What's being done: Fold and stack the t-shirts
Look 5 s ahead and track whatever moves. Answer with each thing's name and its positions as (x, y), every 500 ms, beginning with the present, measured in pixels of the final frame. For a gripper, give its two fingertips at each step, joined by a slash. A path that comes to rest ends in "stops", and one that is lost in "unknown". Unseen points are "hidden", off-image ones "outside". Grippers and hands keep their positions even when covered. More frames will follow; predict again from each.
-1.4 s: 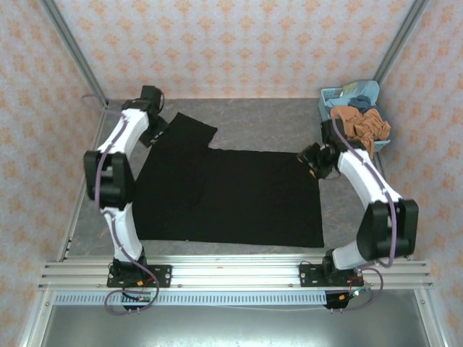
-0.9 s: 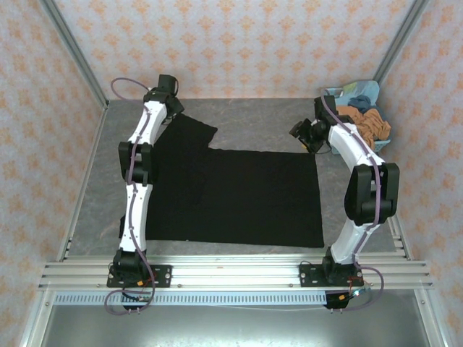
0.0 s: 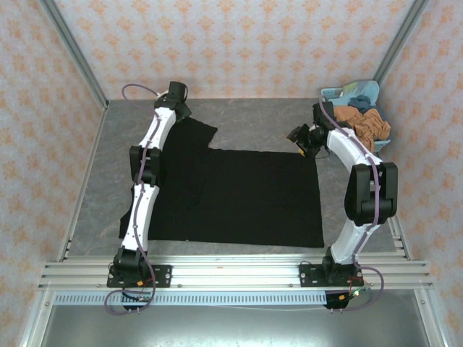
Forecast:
black floral-print t-shirt: (220, 190) (220, 190) (220, 190) (220, 190) (220, 190) (221, 192) (222, 200) (223, 207) stops
robot's left gripper: (171, 121)/(182, 114) (175, 128)/(181, 125) (178, 133)/(178, 133) (175, 132)/(175, 132) (173, 128)/(173, 128) (163, 127)/(163, 127) (147, 153)/(147, 153) (139, 188)/(139, 188) (138, 204)/(138, 204) (137, 213)/(137, 213) (136, 213)/(136, 213)
robot's right gripper: (290, 140)/(299, 149) (290, 139)/(299, 148) (300, 146)/(307, 153) (306, 150)/(313, 158) (311, 156)/(311, 156) (311, 155)/(311, 155) (314, 169)/(314, 169) (317, 187)/(317, 187) (318, 195)/(318, 195) (320, 204)/(320, 204) (320, 210)/(320, 210)

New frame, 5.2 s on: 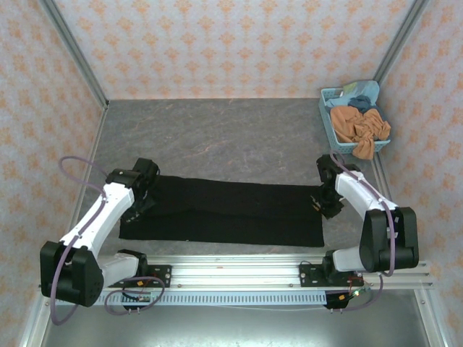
black floral-print t-shirt: (224, 211) (224, 212) (224, 212) (224, 212) (224, 211) (228, 205) (233, 193) (237, 187) stops
robot's left gripper: (133, 213)/(133, 213) (132, 217)/(132, 217) (133, 221)/(133, 221) (125, 232)/(140, 222) (136, 227)/(147, 218) (146, 224)/(154, 219) (143, 189)/(154, 182) (142, 198)/(149, 190) (145, 193)/(145, 193) (141, 183)/(141, 183) (139, 176)/(139, 176)
robot's right gripper: (320, 209)/(325, 214) (320, 204)/(326, 210) (319, 200)/(324, 206) (318, 199)/(323, 205) (301, 194)/(306, 198) (300, 193)/(304, 196) (309, 185)/(313, 188) stops

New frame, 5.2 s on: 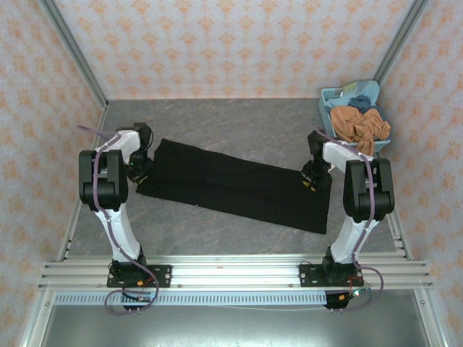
black floral-print t-shirt: (237, 187) (237, 187) (237, 187) (245, 177) (248, 172) (247, 172) (247, 173) (247, 174) (247, 174) (245, 174) (245, 164)
robot's left gripper: (139, 181)/(139, 181) (134, 173)/(143, 166) (162, 184)/(165, 180) (186, 136)/(188, 133) (225, 114)/(228, 107) (205, 103)/(212, 92) (206, 232)/(220, 229) (217, 244)/(225, 243) (225, 243)/(226, 243) (221, 243)/(221, 243) (224, 189)/(224, 189)
robot's right gripper: (309, 185)/(313, 188) (307, 176)/(315, 182) (309, 179)/(314, 182) (296, 203)/(302, 206) (251, 213)/(257, 218) (278, 186)/(283, 197) (284, 210)/(294, 217) (279, 239)/(290, 243) (280, 243)/(281, 243) (277, 236)/(277, 236) (277, 191)/(277, 191)

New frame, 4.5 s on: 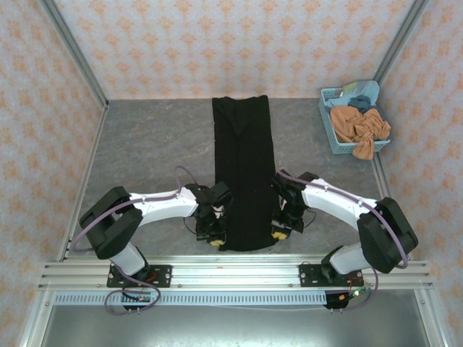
black floral-print t-shirt: (245, 174) (245, 164) (244, 153) (244, 142) (244, 142) (244, 142) (244, 142) (242, 149) (238, 158) (237, 174) (237, 176)
robot's left gripper: (221, 243)/(221, 243) (224, 190)/(224, 190) (220, 155)/(220, 155) (217, 147)/(223, 143) (203, 174)/(214, 165) (214, 191)/(222, 180) (220, 185)/(223, 181) (220, 149)/(220, 149) (214, 173)/(214, 173) (208, 221)/(208, 221) (206, 203)/(206, 203)
robot's right gripper: (278, 237)/(278, 237) (277, 192)/(277, 192) (268, 153)/(268, 153) (265, 144)/(271, 148) (274, 159)/(285, 167) (268, 178)/(277, 187) (272, 183)/(273, 184) (271, 151)/(271, 151) (271, 175)/(271, 175) (271, 222)/(271, 222) (272, 206)/(272, 206)

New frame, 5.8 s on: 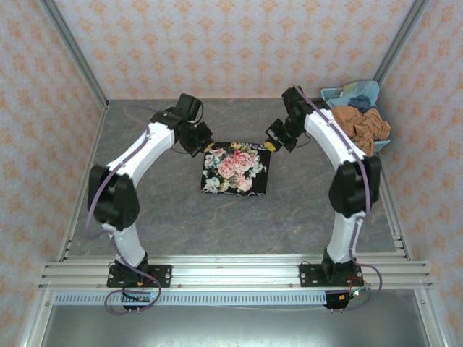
black floral-print t-shirt: (236, 168) (236, 165) (236, 165) (240, 167) (242, 167) (244, 165) (216, 147) (157, 128) (137, 124) stops
robot's left gripper: (210, 146)/(210, 146) (205, 142)/(215, 131) (222, 163)/(230, 155) (225, 171)/(233, 164) (226, 181)/(235, 170) (241, 190)/(244, 180) (222, 169)/(222, 169) (153, 148)/(153, 148) (131, 141)/(133, 138) (130, 123)/(147, 102) (114, 150)/(137, 130)
robot's right gripper: (268, 148)/(268, 148) (267, 128)/(275, 136) (255, 170)/(257, 172) (260, 181)/(263, 184) (265, 154)/(274, 165) (268, 162)/(276, 175) (275, 163)/(283, 176) (277, 163)/(285, 176) (274, 163)/(282, 176) (276, 126)/(283, 140) (283, 114)/(298, 133)

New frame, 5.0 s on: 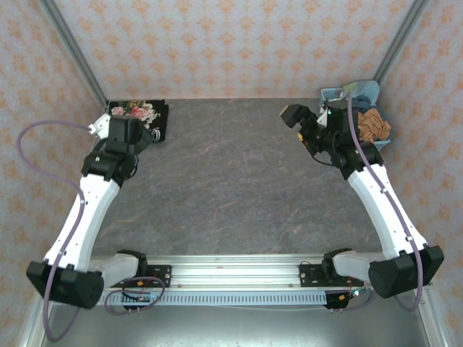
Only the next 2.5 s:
robot's left gripper: (113, 151)/(137, 131) (116, 186)/(143, 177) (126, 163)/(151, 156) (128, 168)/(153, 161) (136, 165)/(162, 161) (136, 164)/(161, 160)
robot's right gripper: (284, 115)/(300, 133) (324, 171)/(350, 181) (325, 165)/(349, 174) (321, 163)/(345, 172) (319, 159)/(342, 168) (317, 158)/(341, 165)

